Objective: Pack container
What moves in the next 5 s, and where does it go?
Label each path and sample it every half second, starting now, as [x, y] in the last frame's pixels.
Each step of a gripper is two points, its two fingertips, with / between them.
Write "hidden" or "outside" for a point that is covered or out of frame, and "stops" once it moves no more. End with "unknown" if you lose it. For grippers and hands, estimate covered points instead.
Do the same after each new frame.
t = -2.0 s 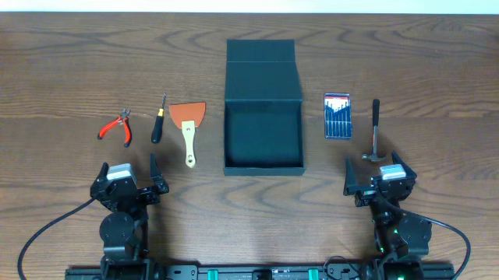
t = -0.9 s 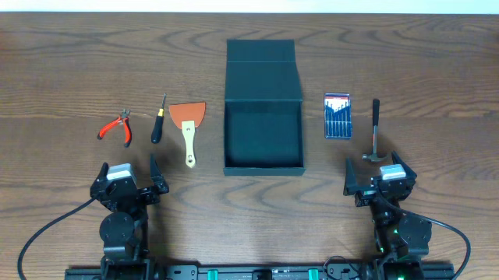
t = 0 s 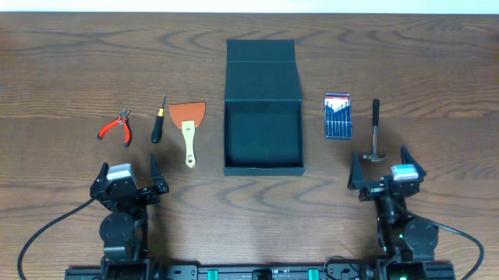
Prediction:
blue precision screwdriver set pack: [338, 116] [338, 116] [338, 116] [338, 116] [338, 117] [338, 117] [339, 118] [341, 116] [346, 97] [343, 59] [290, 84]
robot's right gripper: [355, 151]/[400, 145] [373, 91]/[426, 83] [348, 69]/[389, 64] [324, 109]/[357, 111] [314, 113]/[347, 109] [324, 122]/[357, 118] [331, 122]/[348, 120] [330, 124]/[350, 121] [334, 101]/[356, 97] [330, 61]/[357, 53] [268, 98]/[289, 80]

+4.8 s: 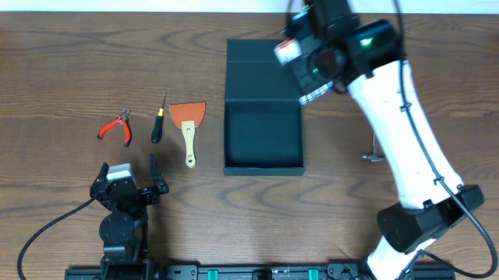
blue precision screwdriver set pack: [304, 71] [268, 105] [267, 123] [265, 141] [266, 146] stops
robot's right gripper: [289, 81]/[313, 67] [261, 115]/[279, 94] [261, 141]/[277, 123] [260, 148]/[274, 130] [260, 154]/[274, 137] [261, 160]/[274, 143] [254, 158]/[275, 132] [289, 95]/[329, 81] [363, 98]/[406, 102] [352, 138]/[391, 142] [356, 154]/[392, 159]

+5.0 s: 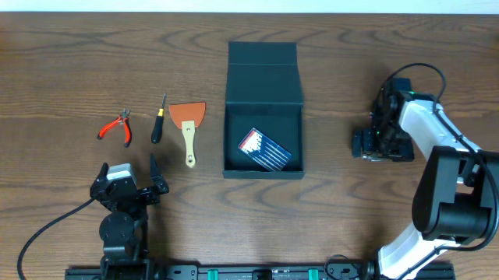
robot's right gripper: [356, 154]/[392, 159] [353, 149]/[388, 149] [354, 156]/[388, 157] [354, 156]/[388, 158] [354, 155]/[388, 157] [360, 155]/[382, 156] [360, 155]/[382, 156] [364, 151]/[386, 151] [360, 118]/[384, 116] [295, 108]/[317, 96] [269, 130]/[287, 114]

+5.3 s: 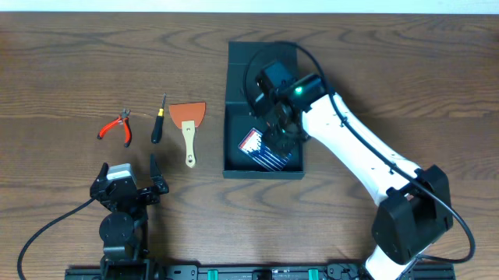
small black-handled hammer: hidden hidden [270, 135] [267, 136] [264, 136] [260, 142] stops
robot's left gripper: [109, 163]/[152, 156] [109, 163]/[152, 156] [109, 163]/[152, 156] [109, 163]/[152, 156] [109, 163]/[152, 156] [109, 163]/[152, 156] [109, 163]/[152, 156] [109, 163]/[152, 156] [108, 163]/[151, 155] [100, 147]/[147, 146] [114, 114]/[155, 120]
robot's right gripper: [275, 151]/[291, 135] [277, 165]/[292, 149] [275, 166]/[291, 149] [272, 163]/[288, 146] [267, 167]/[286, 147] [264, 164]/[287, 141] [312, 70]/[356, 61] [367, 54]/[414, 58] stops

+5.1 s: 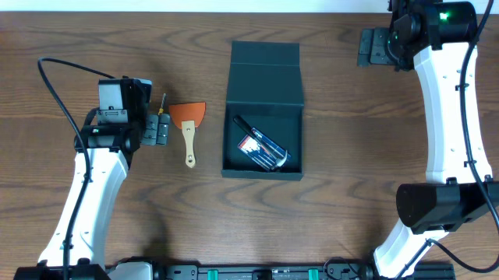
black and yellow screwdriver: [159, 120] [159, 120] [159, 120] hidden hidden hidden hidden hidden [240, 109] [264, 131] [270, 140]
robot's left gripper: [120, 116]/[161, 123] [133, 121]/[168, 125] [136, 137]/[169, 140] [138, 127]/[169, 131] [144, 129]/[168, 132] [151, 131]/[160, 133] [148, 113]/[151, 114] [164, 98]/[167, 99] [232, 126]/[234, 128] [254, 149]/[256, 151] [249, 145]/[264, 162]

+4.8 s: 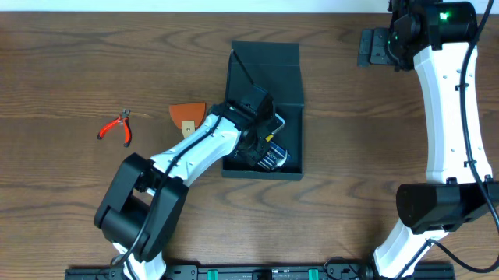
black and yellow screwdriver: [267, 139] [274, 140] [278, 138] stops
robot's left gripper: [256, 151]/[257, 153] [247, 138]/[266, 157] [204, 91]/[237, 110] [91, 125]/[128, 119] [111, 141]/[144, 139] [114, 134]/[149, 133] [117, 136]/[150, 133] [121, 134]/[146, 132] [126, 136]/[138, 135] [124, 137]/[135, 136] [128, 137]/[130, 137]

